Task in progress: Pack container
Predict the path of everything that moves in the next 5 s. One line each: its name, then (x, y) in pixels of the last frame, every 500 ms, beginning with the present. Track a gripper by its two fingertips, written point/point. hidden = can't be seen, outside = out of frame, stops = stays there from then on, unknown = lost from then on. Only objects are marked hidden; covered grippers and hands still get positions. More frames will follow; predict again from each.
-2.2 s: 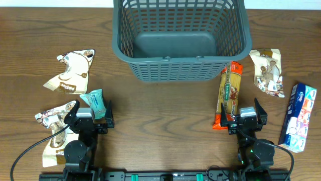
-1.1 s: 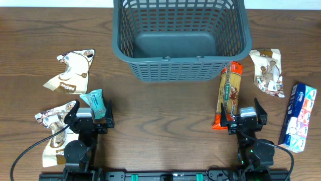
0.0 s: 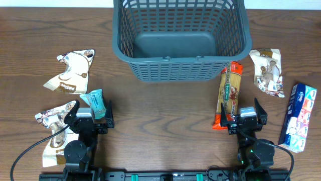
robot's right gripper: (225, 104)/(253, 100) (225, 104)/(253, 100) (225, 103)/(253, 100) (225, 103)/(253, 100) (229, 103)/(259, 100) (240, 90)/(274, 85) (252, 82)/(288, 82) (301, 76)/outside outside (299, 80)/outside (295, 90)/(317, 102)

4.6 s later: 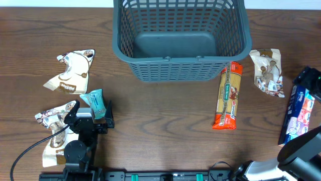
blue tissue multipack: (298, 118) (298, 118) (298, 118) (298, 118) (298, 118) (300, 117) (290, 97) (309, 58) (284, 24) (230, 17) (204, 24)
robot's right gripper: (297, 83)/(317, 96) (297, 93)/outside (311, 104)/outside (299, 106)/outside (292, 109)/(315, 123) (302, 114)/(303, 114) (288, 95)/(290, 97) outside outside outside (198, 11)/(200, 10)

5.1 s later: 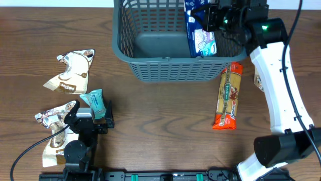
blue tissue multipack: (200, 26) (194, 33) (189, 39) stops
robot's right gripper: (198, 13)/(200, 12) (196, 23)/(198, 23) (186, 28)/(208, 25) (190, 6)/(215, 2) (290, 1)/outside (275, 45)/(304, 48) (261, 67)/(285, 67) (262, 70)/(287, 70) (251, 79)/(273, 79) (252, 76)/(273, 76) (251, 74)/(271, 74)

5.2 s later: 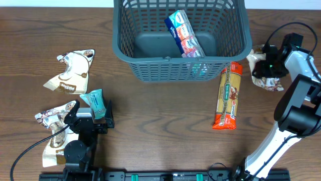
cream and brown pouch: (265, 68) (262, 67) (264, 63) (274, 46) (271, 67) (270, 72) (270, 72) (269, 72) (267, 74) (267, 72) (264, 70)
robot's right gripper: (257, 74)/(266, 73) (262, 70)/(262, 70) (263, 67)/(263, 67) (292, 29)/(292, 29) (286, 32)/(306, 32) (275, 50)/(302, 55) (269, 62)/(292, 69) (264, 67)/(286, 74) (258, 73)/(280, 81) (267, 75)/(267, 76) (261, 72)/(262, 72)

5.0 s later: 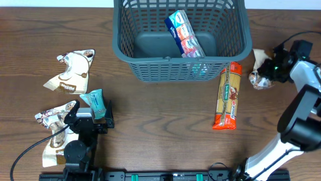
cream and brown pouch: (264, 69) (280, 35) (267, 21) (225, 21) (207, 29) (193, 37) stops
robot's right gripper: (262, 71)/(262, 71) (293, 31)/(294, 31) (263, 9)/(264, 8) (216, 14)/(217, 14) (201, 33)/(202, 32) (193, 34)/(213, 30) outside (281, 35)/(319, 44) (274, 55)/(309, 67) (239, 80)/(265, 87) (226, 93)/(250, 99)

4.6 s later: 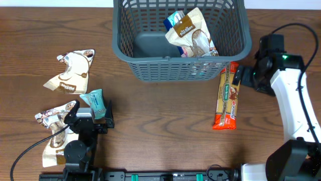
orange spaghetti packet: (228, 96) (228, 96) (228, 96) (228, 96) (228, 96) (232, 95) (254, 83) (287, 50) (263, 19) (223, 14) (204, 23)
robot's right gripper: (236, 83)/(261, 90) (225, 95)/(248, 101) (219, 106)/(241, 113) (220, 101)/(241, 108) (220, 101)/(242, 107) (230, 100)/(231, 100) (248, 97)/(249, 98) (289, 58)/(291, 58) (271, 10)/(272, 10) (211, 13)/(212, 12) (202, 24)/(204, 24)

